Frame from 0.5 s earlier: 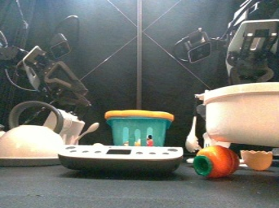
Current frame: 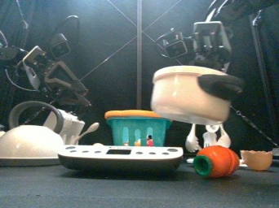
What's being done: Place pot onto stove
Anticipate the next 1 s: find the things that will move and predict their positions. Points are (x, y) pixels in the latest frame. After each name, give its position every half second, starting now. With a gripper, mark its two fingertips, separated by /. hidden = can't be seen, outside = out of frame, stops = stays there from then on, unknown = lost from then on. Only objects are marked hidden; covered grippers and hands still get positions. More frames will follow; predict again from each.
white pot with dark handles: (193, 95) (132, 105) (125, 121)
left gripper: (88, 92)/(91, 105) (88, 92)/(91, 105) (88, 97)/(91, 105)
right gripper: (201, 84)/(205, 90) (147, 100)/(151, 106) (140, 110)/(144, 116)

